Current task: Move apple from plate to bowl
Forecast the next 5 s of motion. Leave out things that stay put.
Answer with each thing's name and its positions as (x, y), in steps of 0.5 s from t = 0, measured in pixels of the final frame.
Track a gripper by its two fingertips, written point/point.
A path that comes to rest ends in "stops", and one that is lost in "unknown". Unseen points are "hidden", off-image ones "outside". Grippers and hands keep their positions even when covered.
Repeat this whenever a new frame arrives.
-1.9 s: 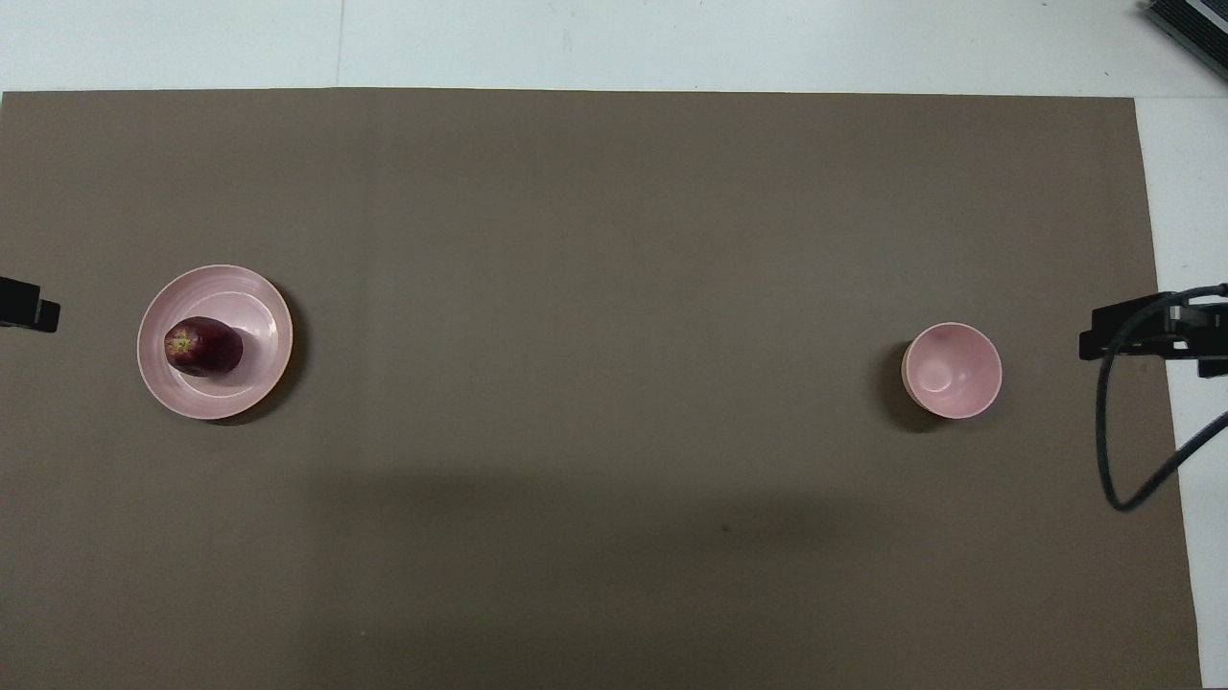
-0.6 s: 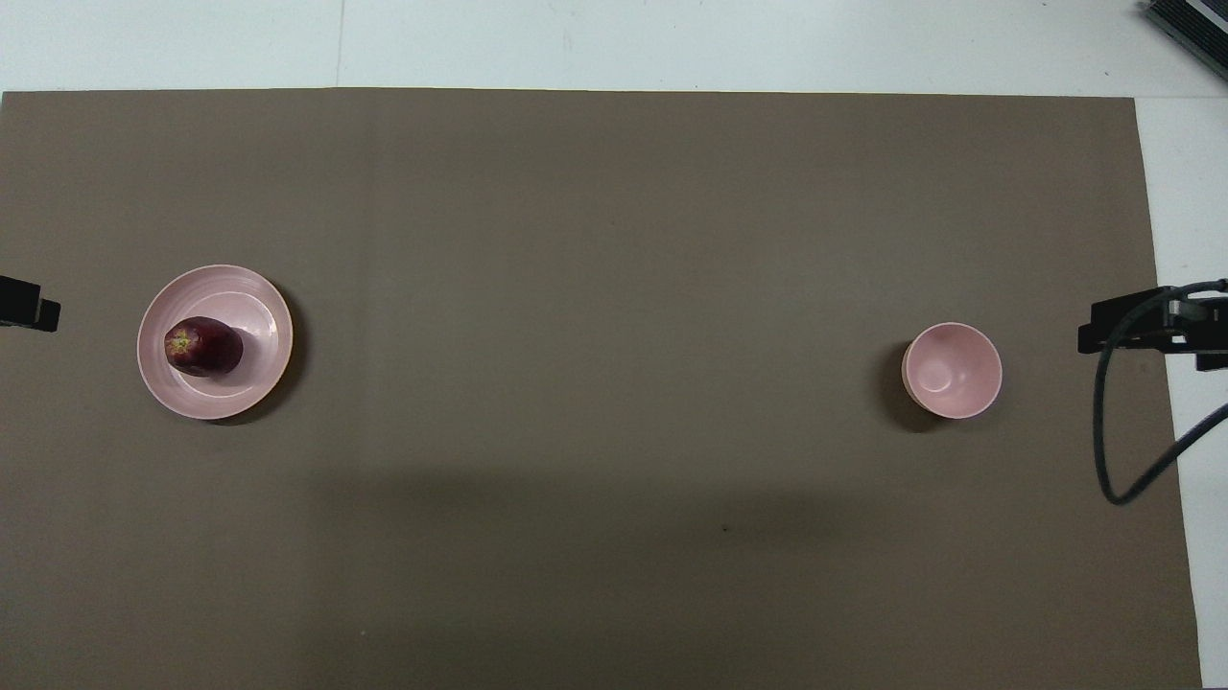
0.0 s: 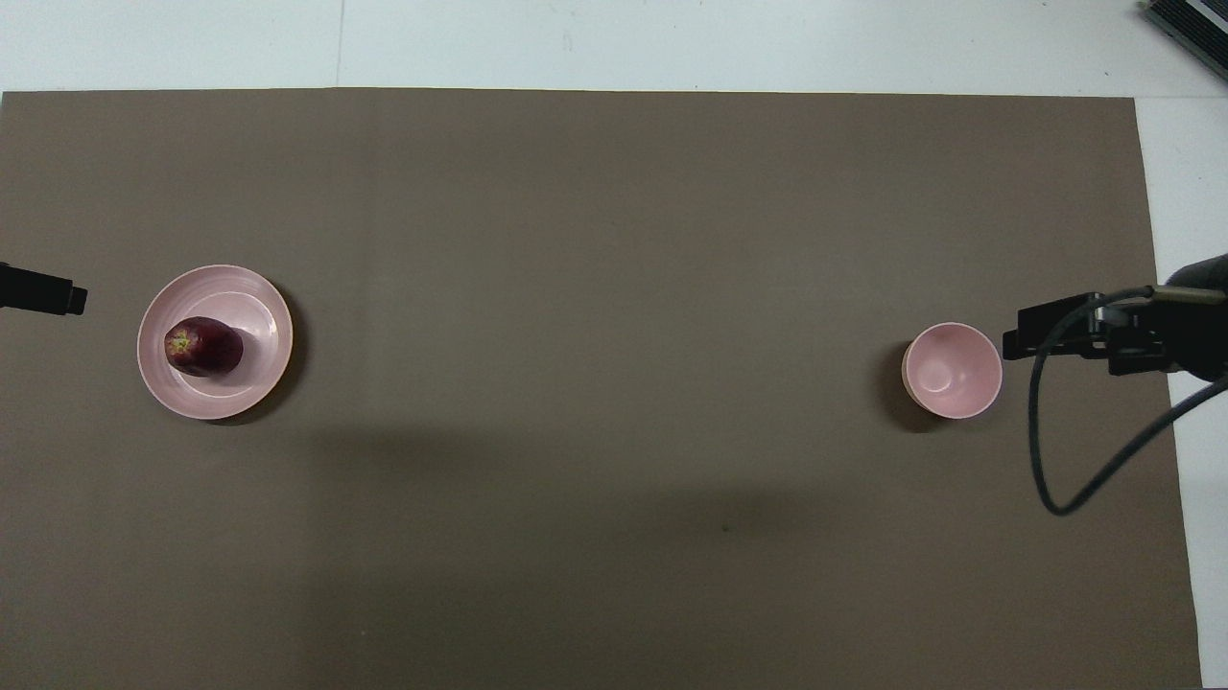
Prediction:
dark red apple: (203, 347) (203, 347) (203, 347) (203, 347) (203, 347) (209, 332) (269, 301) (380, 305) (489, 323) (565, 339) (581, 345)
robot's left gripper: (70, 298)/outside (142, 312)/(54, 299) (187, 318)/(110, 310) (220, 330)/(152, 323) (218, 339)/(170, 334) (224, 330)/(175, 323) (274, 291)/(229, 287) (391, 290)/(350, 282) (506, 317)/(465, 310) (576, 317)/(532, 323) (593, 320)/(549, 331)
robot's right gripper: (1113, 362)/(1013, 347) (967, 349)/(881, 325) (866, 336)/(792, 298) (810, 351)/(748, 293) (753, 358)/(713, 278) (713, 361)/(695, 270) (678, 367)/(671, 270) (622, 377)/(623, 281) (588, 383)/(592, 290) (578, 390)/(581, 298) (574, 387)/(577, 303)

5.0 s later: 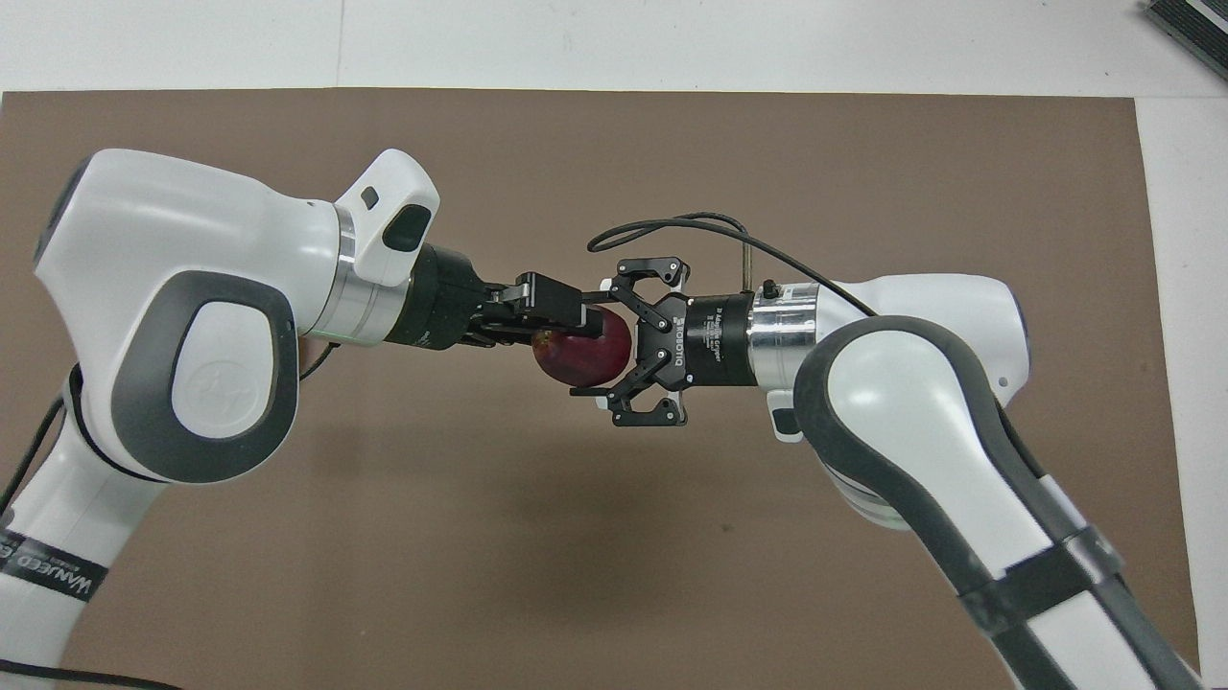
dark red apple: (581, 345) (580, 343) (578, 343) (576, 345) (579, 353) (640, 361) (759, 367) (919, 376) (958, 386) (959, 386) (949, 375)
robot's left gripper: (593, 320)/(549, 332) (591, 318)/(547, 330) (588, 313)/(528, 328) (563, 295)/(493, 305) (535, 297)/(462, 300) (419, 291)/(348, 301) (365, 296)/(284, 293) (311, 259)/(220, 254) (215, 262)/(105, 260) (197, 282)/(83, 281) (182, 283)/(68, 284)
robot's right gripper: (574, 388)/(577, 302) (571, 382)/(573, 308) (570, 381)/(571, 310) (570, 384)/(570, 314) (575, 387)/(571, 318) (643, 388)/(622, 329) (771, 372)/(729, 335) (943, 363)/(888, 349) (998, 377)/(944, 368) (981, 377)/(929, 369) (981, 363)/(929, 355)

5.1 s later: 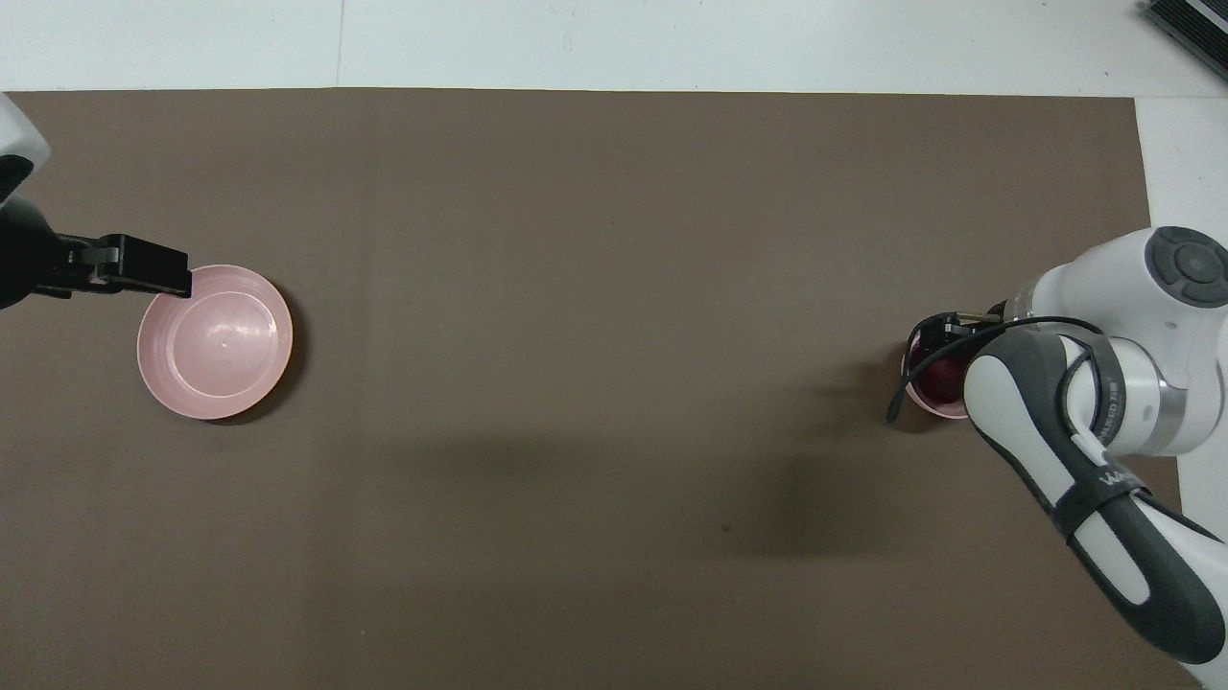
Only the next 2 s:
robot's left gripper: (180, 283)/(66, 284) (153, 299)/(39, 293) (127, 309)/(13, 300) stops
robot's right gripper: (985, 359)/(928, 350) (1004, 351)/(931, 340) (1097, 351)/(1003, 340) outside/(1127, 363) outside/(1117, 377)

